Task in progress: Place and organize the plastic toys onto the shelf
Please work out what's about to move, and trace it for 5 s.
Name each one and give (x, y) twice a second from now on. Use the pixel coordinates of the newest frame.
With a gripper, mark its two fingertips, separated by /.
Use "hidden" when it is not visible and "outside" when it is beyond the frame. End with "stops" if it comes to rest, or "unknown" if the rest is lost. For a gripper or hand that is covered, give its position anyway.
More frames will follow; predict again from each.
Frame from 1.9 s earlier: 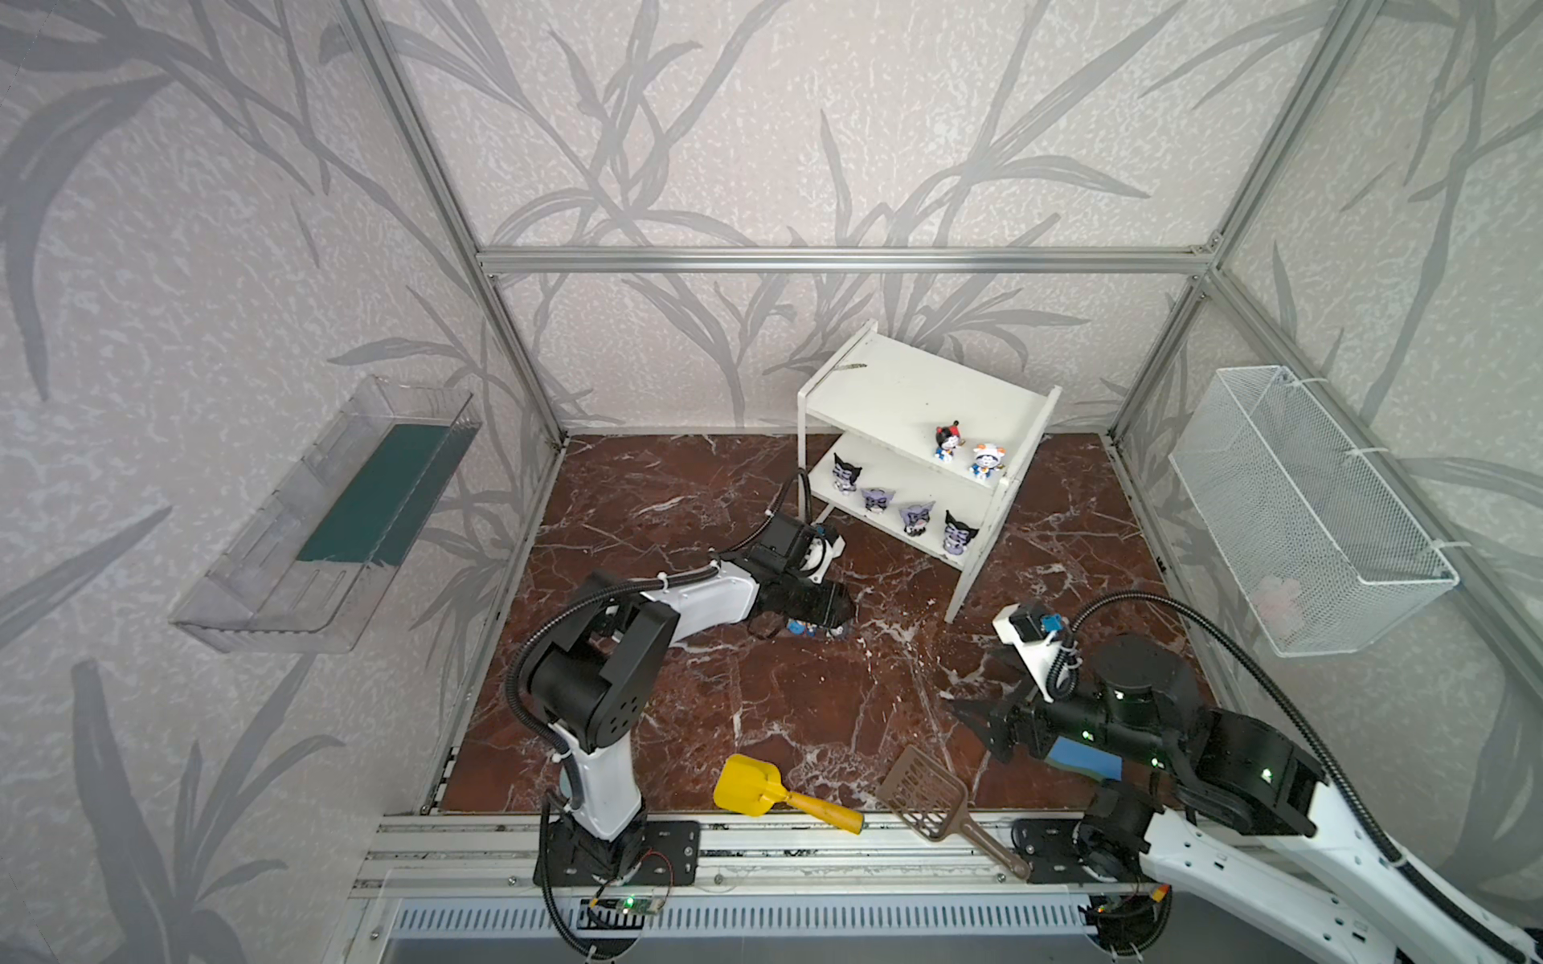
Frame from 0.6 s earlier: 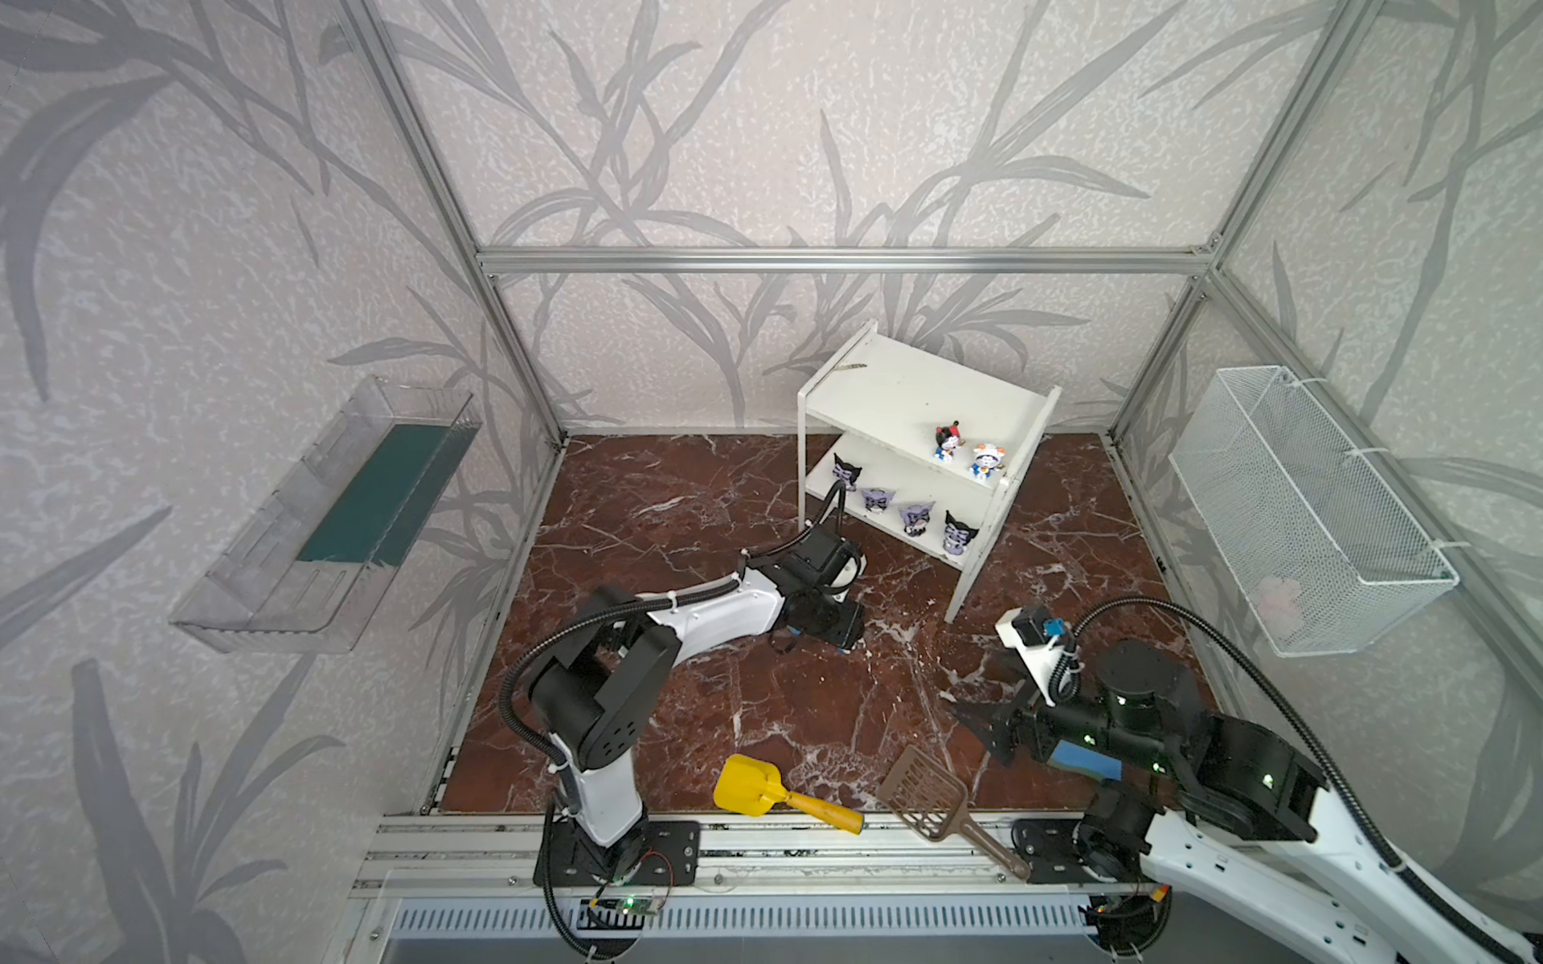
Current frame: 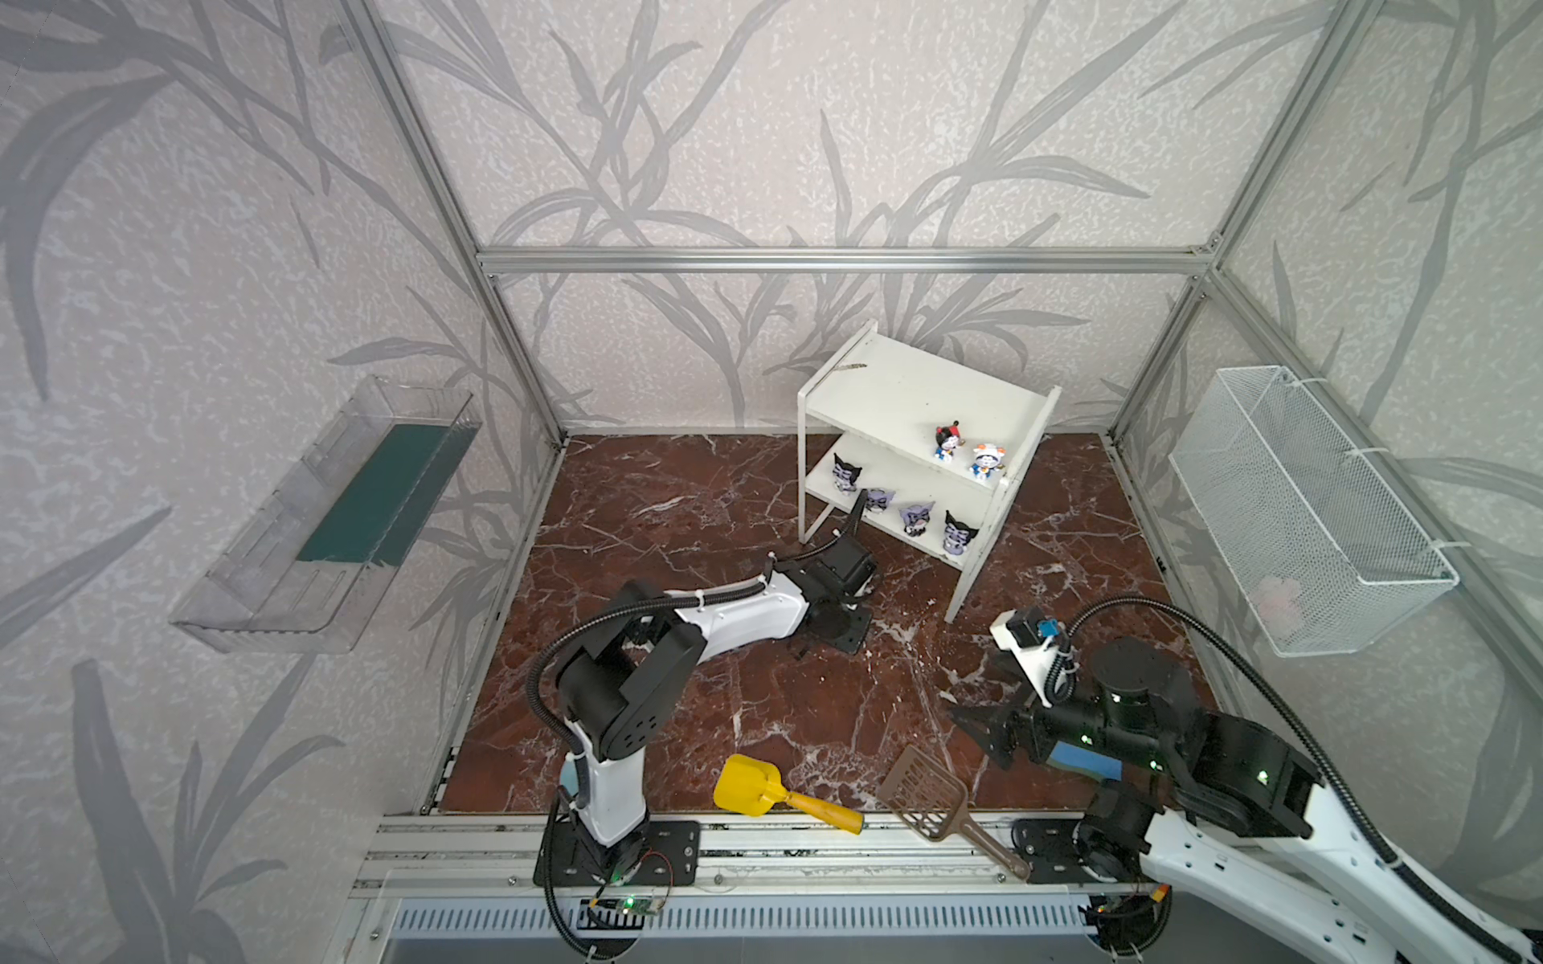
robot's left gripper: (841, 627)/(864, 636) (841, 630)/(862, 639) (841, 629)/(857, 636) (822, 579)/(842, 588) (825, 497)/(843, 507) (812, 607)/(837, 615) (810, 610)/(846, 617) (818, 606)/(856, 615) (823, 616)/(855, 627) (818, 628)/(848, 640) (820, 632)/(840, 639)

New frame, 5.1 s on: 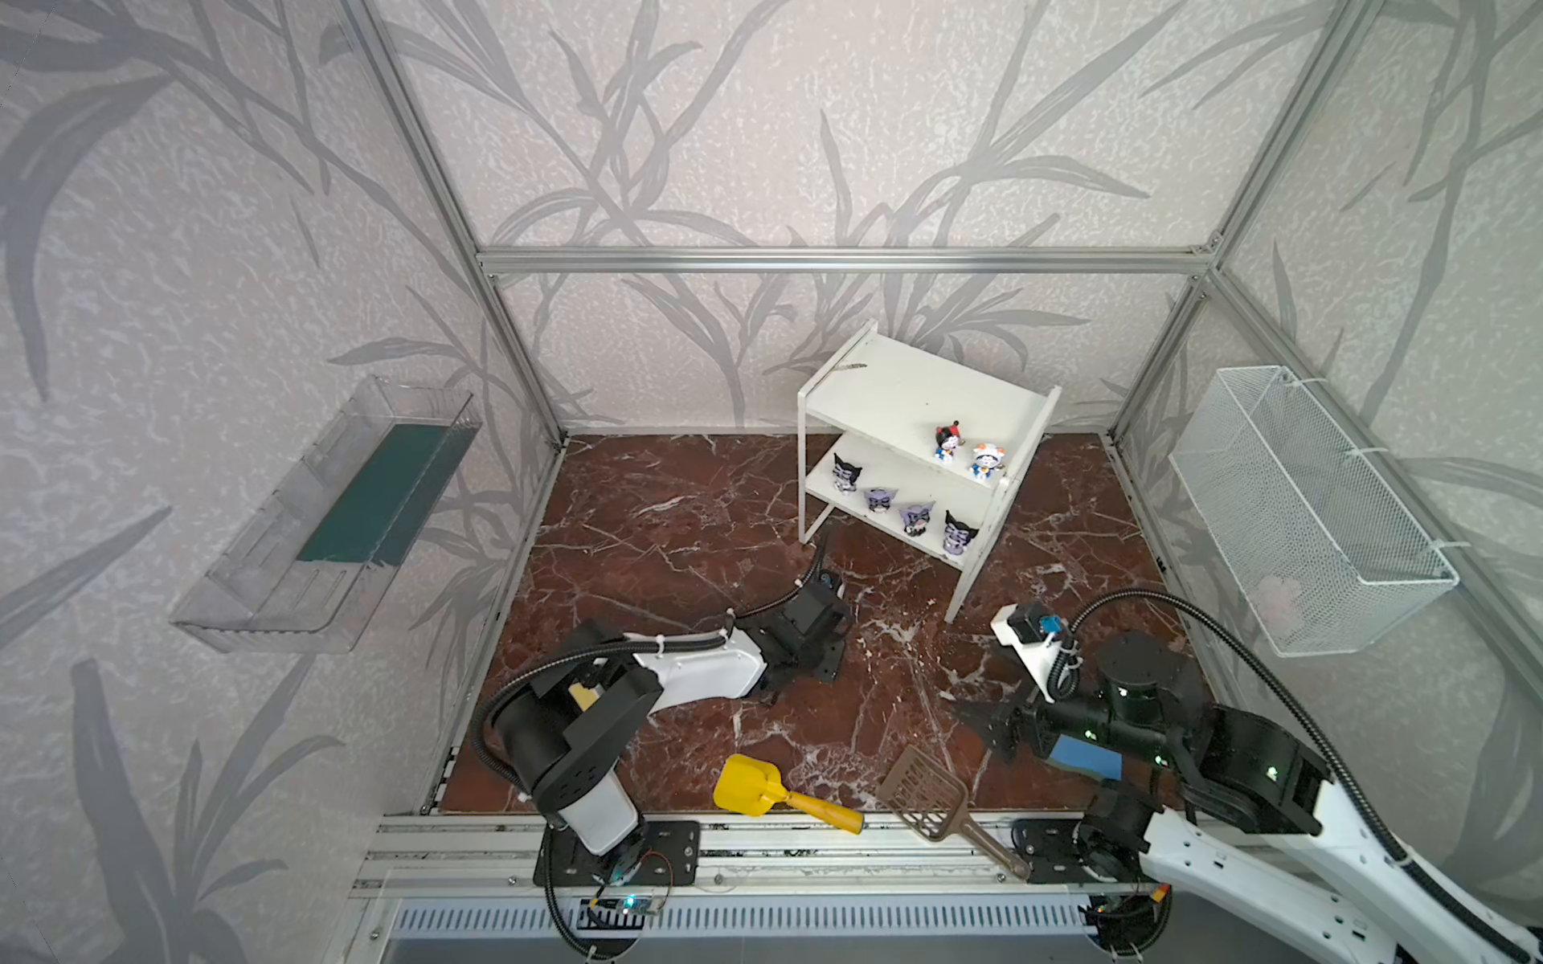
robot's left gripper: (822, 643)/(840, 649) (831, 656)/(855, 668) (815, 618)/(847, 627) (816, 612)/(845, 620) (821, 616)/(853, 624) (825, 617)/(853, 624) (823, 602)/(849, 607) (828, 612)/(842, 615) (833, 663)/(847, 670) (823, 689)/(833, 701) (843, 680)/(881, 734)
robot's right gripper: (949, 706)/(986, 651) (948, 707)/(984, 653) (947, 709)/(983, 656) (948, 709)/(984, 656) (948, 709)/(984, 656) (947, 709)/(983, 656) (947, 709)/(983, 656) (946, 710)/(983, 657) (942, 705)/(980, 657) (988, 666)/(1046, 647) (1022, 656)/(1087, 648)

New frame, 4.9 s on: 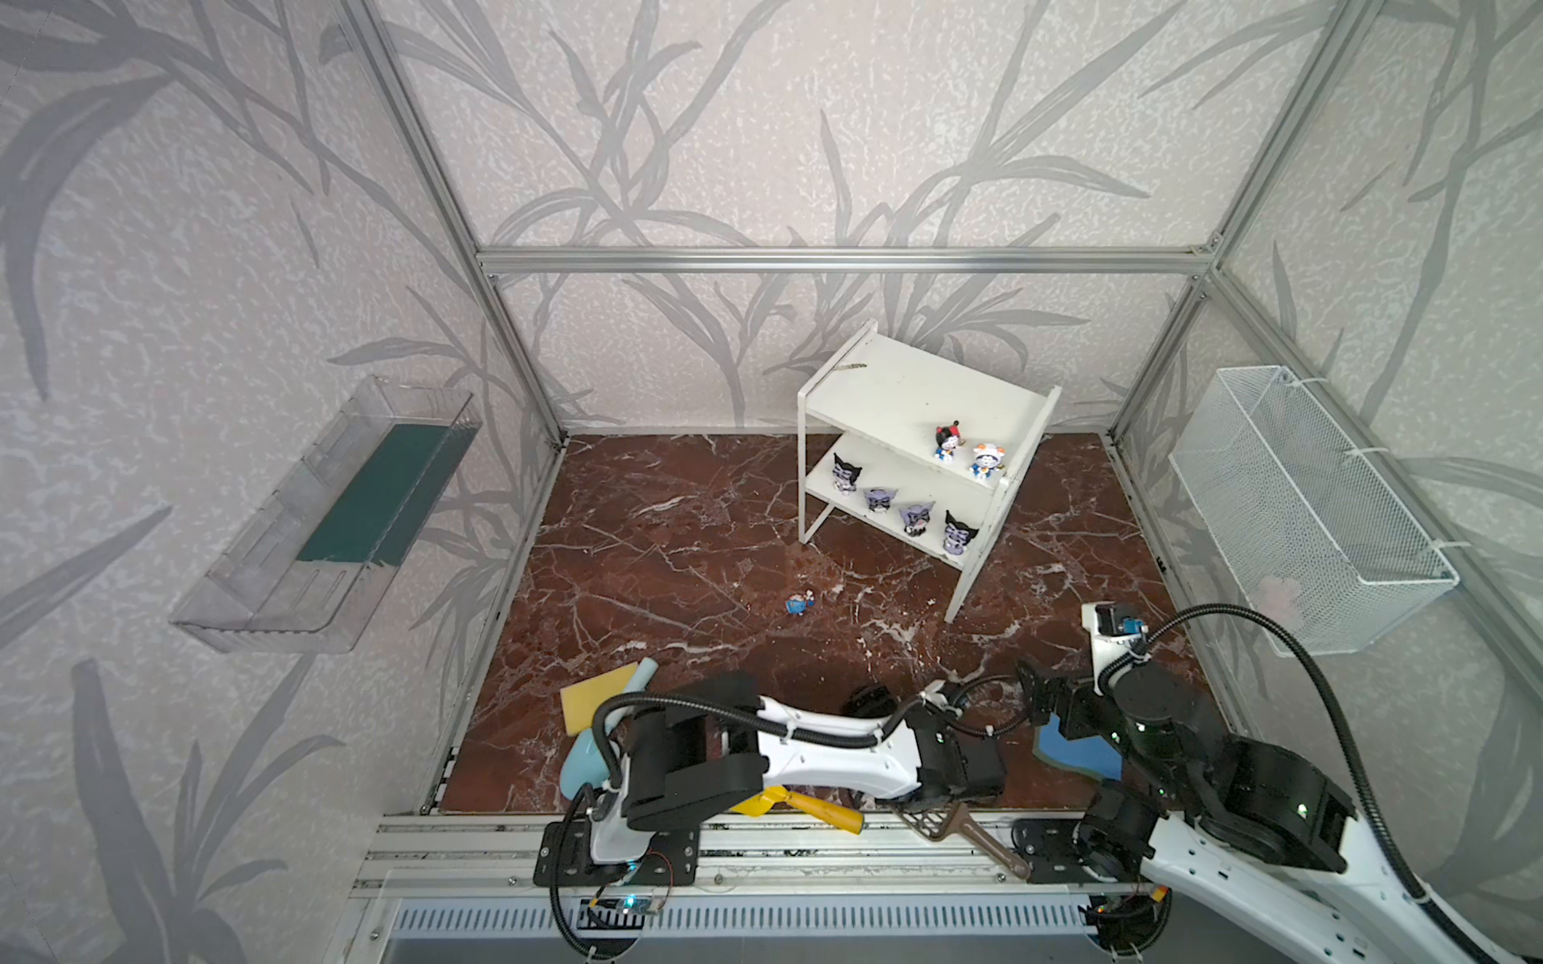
grey-eared figurine: hidden (885, 704) (885, 704) hidden (844, 692) (844, 692) (846, 701) (846, 704) (846, 704) (844, 704) (835, 709)
robot's left gripper: (856, 693)/(884, 737) (797, 669)/(849, 711) (772, 665)/(829, 696) (747, 661)/(806, 686) (735, 657)/(795, 681) (730, 656)/(791, 679) (729, 656)/(790, 678) (759, 690)/(816, 711) (803, 702)/(850, 712) (822, 689)/(840, 691) (804, 694)/(813, 695)
robot's right gripper: (1017, 659)/(1081, 650) (963, 679)/(1021, 663) (916, 711)/(939, 702) (869, 721)/(889, 710) (832, 685)/(852, 673) (840, 655)/(852, 649) (849, 681)/(859, 675) (859, 718)/(869, 712) (866, 707)/(877, 701) (919, 690)/(932, 682) (927, 689)/(940, 682)

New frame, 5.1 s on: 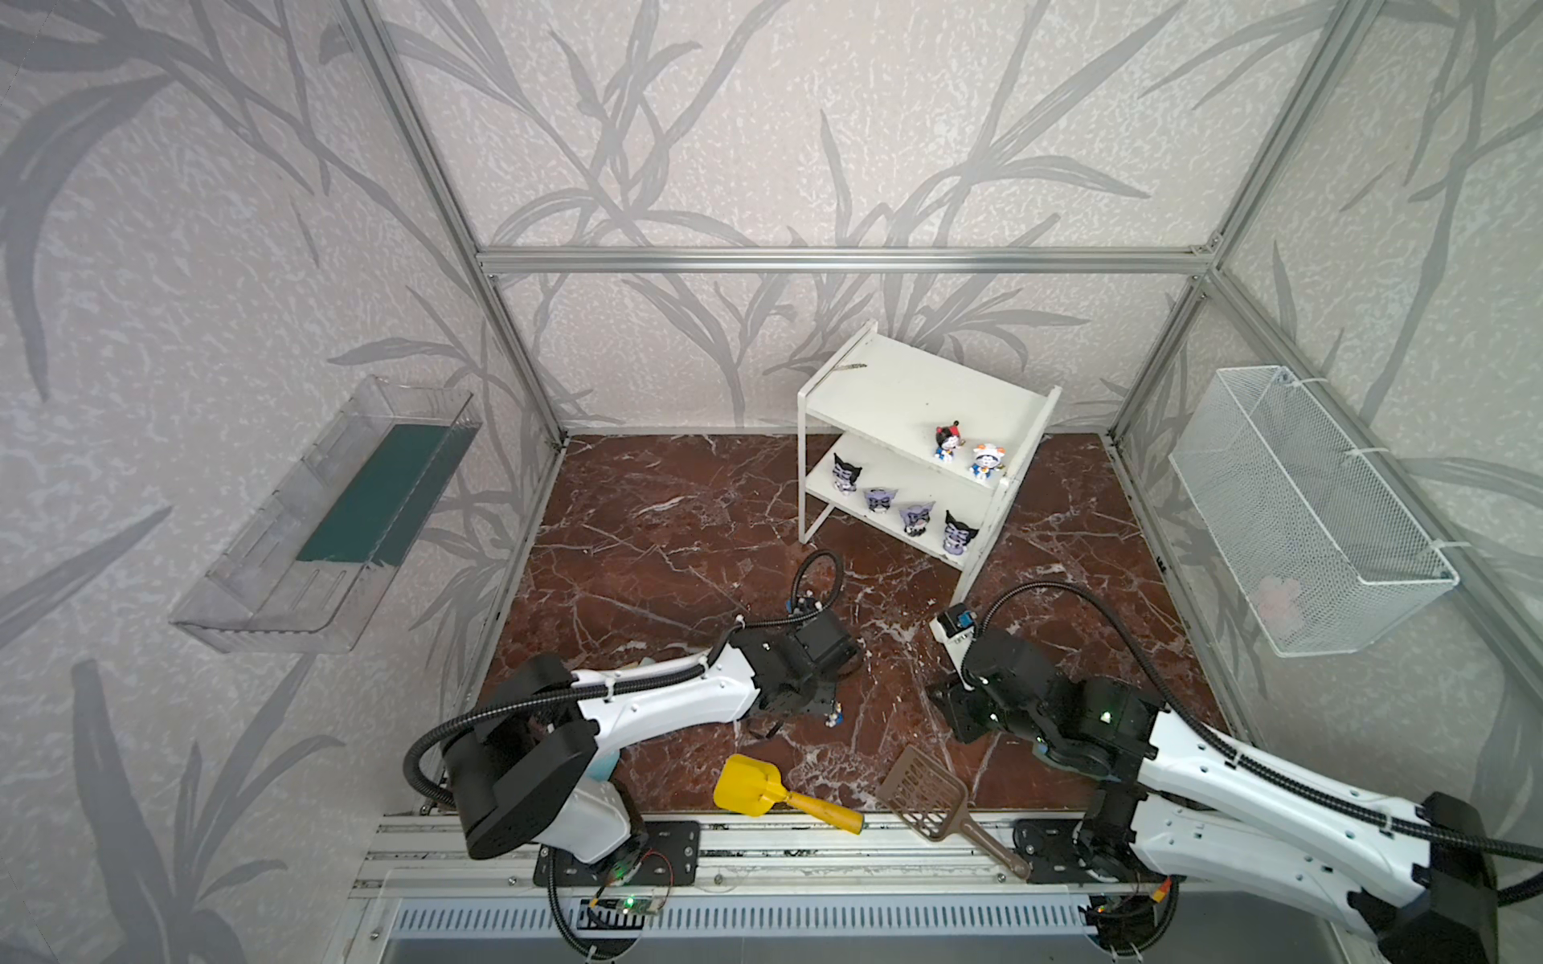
robot's left gripper: (804, 688)/(823, 690) (820, 691)/(852, 689) (815, 708)/(848, 702) (827, 703)/(854, 697) (830, 705)/(847, 702) (835, 685)/(849, 684) (840, 539)/(856, 545) (891, 403)/(908, 411) (903, 406)/(918, 413) stops
robot's right gripper: (928, 689)/(941, 682) (932, 688)/(945, 680) (938, 690)/(954, 681) (927, 714)/(962, 685) (926, 719)/(962, 687) (925, 716)/(961, 685) (936, 688)/(978, 638) (975, 673)/(1023, 619) (997, 676)/(1047, 622) stops

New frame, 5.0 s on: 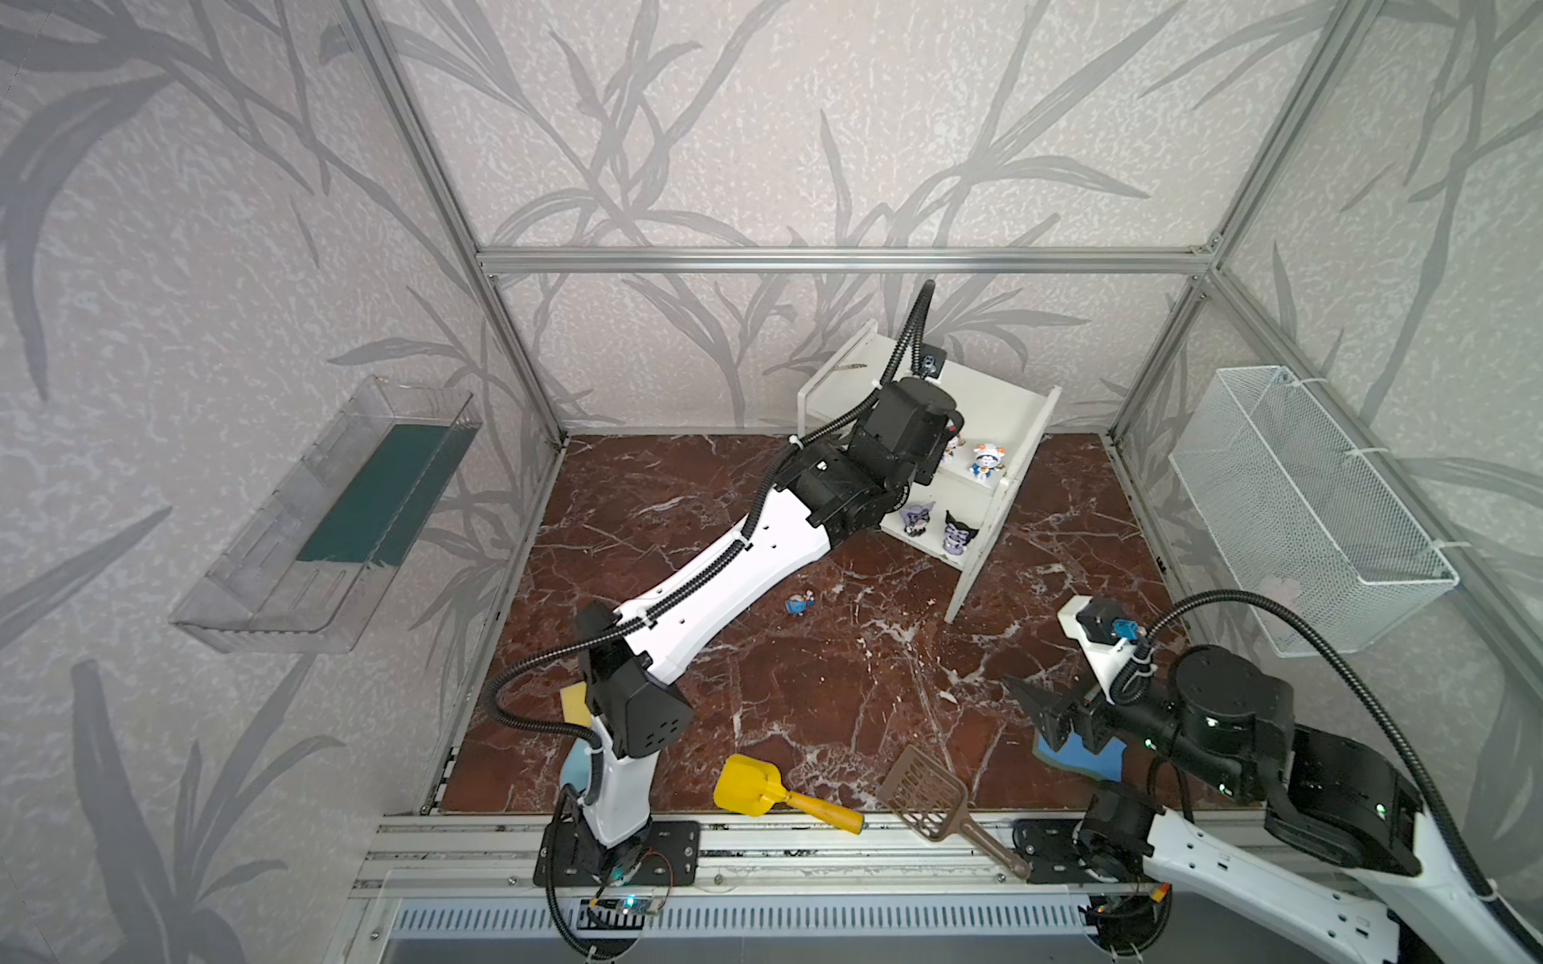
robot's left gripper: (901, 414)/(917, 419) (900, 413)/(918, 419) (894, 412)/(920, 420) (887, 403)/(926, 417) (838, 382)/(911, 403) (831, 408)/(899, 433) (794, 466)/(859, 492) (756, 580)/(806, 589) (778, 553)/(807, 554) (792, 567)/(809, 568) (814, 580)/(822, 581)
robot's right gripper: (1003, 675)/(1055, 621) (1003, 676)/(1055, 622) (1002, 679)/(1053, 626) (1002, 680)/(1053, 626) (1002, 680)/(1053, 627) (1001, 681)/(1052, 627) (995, 691)/(1041, 634) (935, 705)/(974, 652) (950, 704)/(989, 653) stops

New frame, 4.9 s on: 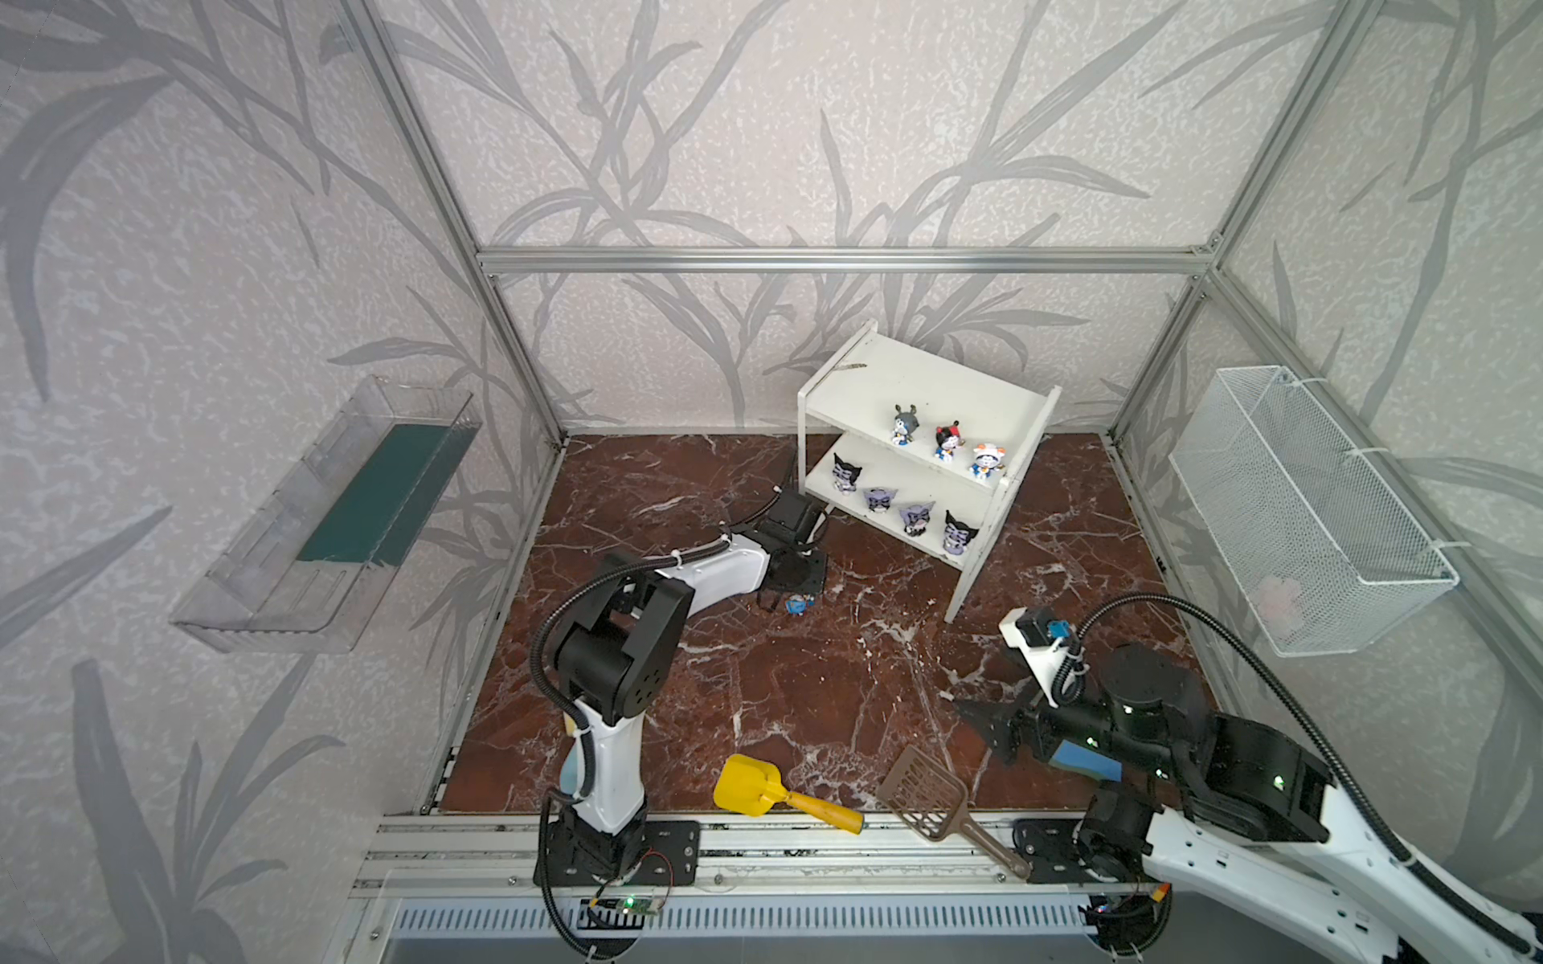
small blue figurine: (796, 605) (797, 620) hidden hidden hidden hidden (798, 639) (793, 641) (793, 641) (793, 641) hidden
robot's left gripper: (811, 577)/(821, 578) (821, 596)/(828, 597) (807, 662)/(813, 664) (783, 637)/(814, 640) (779, 648)/(806, 636) (790, 634)/(812, 619) (786, 635)/(808, 620) (784, 632)/(805, 617) (788, 632)/(807, 620) (791, 630)/(805, 620) (785, 596)/(800, 590)

